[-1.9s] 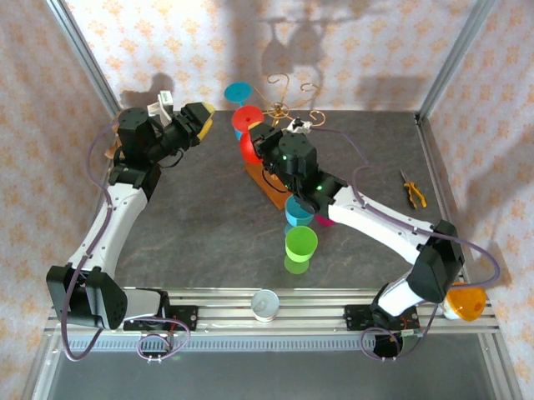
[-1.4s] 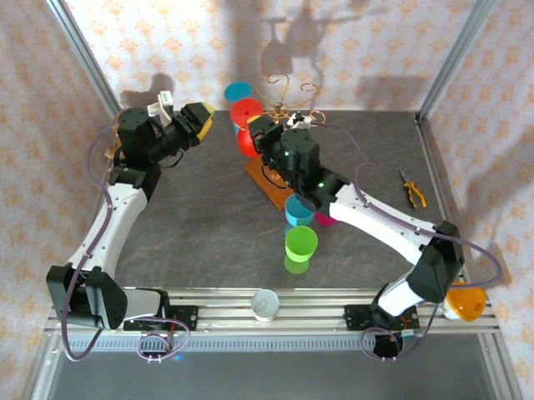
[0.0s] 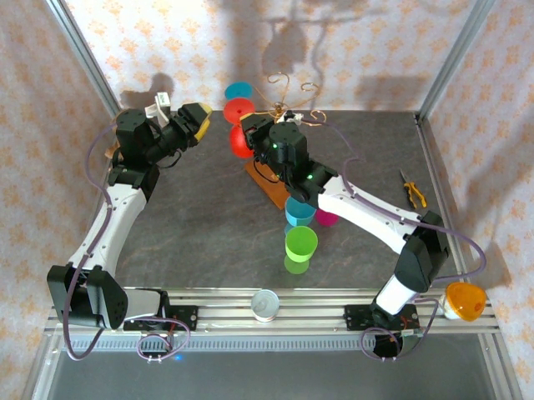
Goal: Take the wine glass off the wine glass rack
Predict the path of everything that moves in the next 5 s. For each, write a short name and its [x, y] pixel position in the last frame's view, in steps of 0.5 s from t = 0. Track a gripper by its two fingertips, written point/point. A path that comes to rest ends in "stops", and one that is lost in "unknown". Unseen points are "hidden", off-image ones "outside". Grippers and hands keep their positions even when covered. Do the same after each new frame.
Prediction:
red wine glass: [241, 127] [243, 127] [245, 126] [247, 126] [252, 129] [255, 131] [260, 134] [265, 139] [266, 147] [261, 158] [249, 170]
robot's left gripper: [208, 120]/[210, 109] [208, 119]/[210, 109] [207, 117]/[209, 107] [207, 118]/[209, 107] [207, 118]/[209, 108] [207, 120]/[209, 109] [207, 120]/[209, 110] [206, 122]/[208, 112] [204, 125]/[207, 115] [199, 134]/[203, 124] [190, 157]/[196, 148]
robot's right gripper: [244, 118]/[244, 118] [245, 116]/[245, 116] [249, 113]/[249, 113] [250, 113]/[251, 113] [256, 117]/[257, 118] [260, 118]/[260, 118] [265, 122]/[265, 122] [268, 126]/[268, 126] [267, 134]/[267, 134] [261, 146]/[261, 146] [251, 156]/[252, 156]

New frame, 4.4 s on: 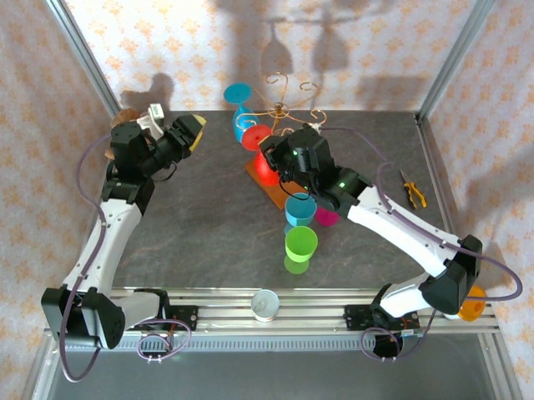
red wine glass: [264, 156] [251, 167] [239, 179] [236, 192] [241, 208] [240, 205] [237, 197] [233, 194] stops
robot's left gripper: [200, 130]/[204, 120] [190, 149]/[196, 140] [186, 190]/[194, 180] [184, 216]/[192, 207] [186, 224]/[196, 213] [197, 232]/[205, 220] [202, 224]/[209, 213] [205, 224]/[210, 215] [207, 222]/[209, 218] [209, 220]/[209, 220] [210, 215]/[210, 215]
robot's right gripper: [262, 143]/[263, 143] [254, 154]/[254, 154] [235, 174]/[235, 174] [232, 204]/[232, 204] [228, 234]/[228, 233] [225, 233]/[225, 233] [222, 230]/[222, 230] [217, 228]/[217, 228] [214, 229]/[214, 229] [215, 232]/[216, 231] [209, 225]/[215, 218]

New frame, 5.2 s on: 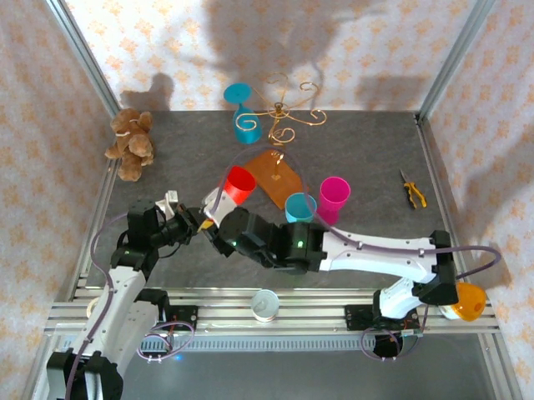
red wine glass: [232, 192] [228, 194] [227, 196] [228, 196] [228, 203] [242, 212] [257, 218] [262, 215] [264, 216] stops
robot's right gripper: [207, 222]/[216, 215] [222, 184]/[240, 176] [219, 197]/[230, 192] [216, 196]/[226, 192] [221, 198]/[221, 198] [234, 207]/[234, 207] [250, 212]/[250, 211] [253, 212]/[253, 212] [254, 213]/[255, 213] [253, 215]/[256, 214] [250, 218]/[257, 215]

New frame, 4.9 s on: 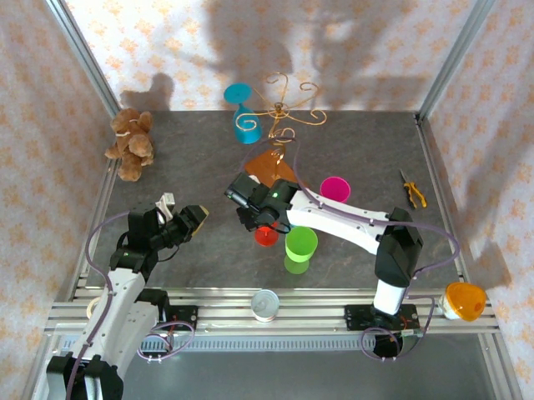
blue wine glass: [244, 115] [244, 115] [244, 115] [244, 115] [244, 115] [243, 115] [242, 114] [241, 114] [241, 109] [241, 103] [244, 103]
robot's left gripper: [202, 220]/[207, 212] [201, 217]/[207, 209] [197, 168]/[203, 159] [208, 106]/[215, 93] [216, 93]/[220, 81] [227, 97]/[230, 88] [228, 96]/[229, 91] [228, 93]/[228, 91] [227, 88]/[227, 88] [227, 81]/[227, 81] [233, 80]/[233, 80]
robot's right gripper: [250, 217]/[257, 215] [243, 213]/[255, 207] [258, 174]/[271, 172] [284, 139]/[298, 141] [283, 132]/[297, 134] [282, 133]/[295, 135] stops

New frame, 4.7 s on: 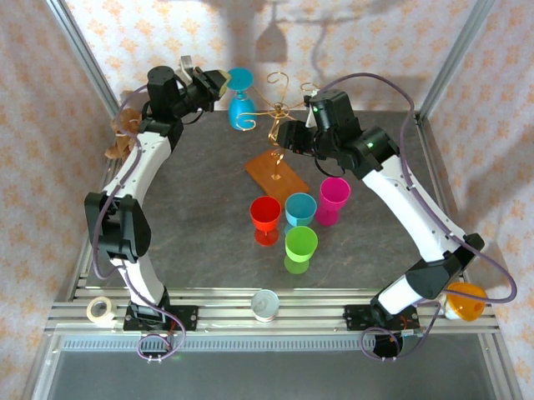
blue wine glass: [241, 101] [246, 104] [251, 107] [253, 111] [248, 117] [234, 123] [214, 138] [192, 168] [175, 172] [168, 177] [171, 184]
robot's left gripper: [228, 77]/[228, 76] [234, 79]/[234, 79] [238, 80]/[238, 80] [243, 86]/[243, 85] [240, 92]/[240, 92] [223, 96]/[223, 96] [209, 117]/[209, 117] [200, 146]/[200, 146] [201, 162]/[201, 162] [195, 180]/[195, 180] [203, 204]/[203, 204]
robot's right gripper: [280, 135]/[294, 138] [280, 135]/[294, 138] [280, 135]/[294, 138] [280, 135]/[294, 138] [280, 135]/[293, 138] [278, 135]/[292, 138] [280, 142]/[293, 145] [282, 150]/[295, 153] [280, 160]/[293, 163] [281, 164]/[293, 167] [292, 160]/[304, 163]

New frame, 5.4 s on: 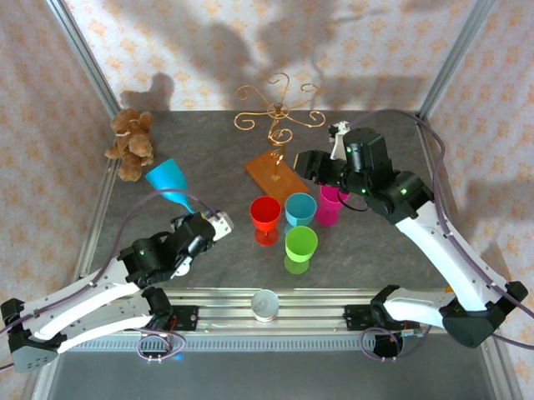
blue wine glass: [173, 186] [174, 192] [170, 196] [180, 200] [190, 204] [197, 206] [199, 206] [201, 206] [202, 208] [205, 204] [208, 196]
robot's left gripper: [203, 216]/[203, 216] [197, 227]/[197, 227] [189, 231]/[189, 231] [195, 235]/[195, 235] [199, 237]/[199, 237] [204, 237]/[204, 237] [204, 237]/[204, 237] [204, 238]/[204, 238] [204, 238]/[204, 238] [204, 232]/[201, 240] [201, 226]/[198, 246]
robot's right gripper: [297, 161]/[309, 164] [283, 155]/[296, 156] [242, 143]/[255, 139] [204, 161]/[218, 152] [182, 187]/[197, 173] [181, 194]/[195, 179] [188, 203]/[198, 191] [192, 208]/[198, 199] [195, 206]/[196, 206] [195, 206]/[195, 206] [198, 200]/[198, 200]

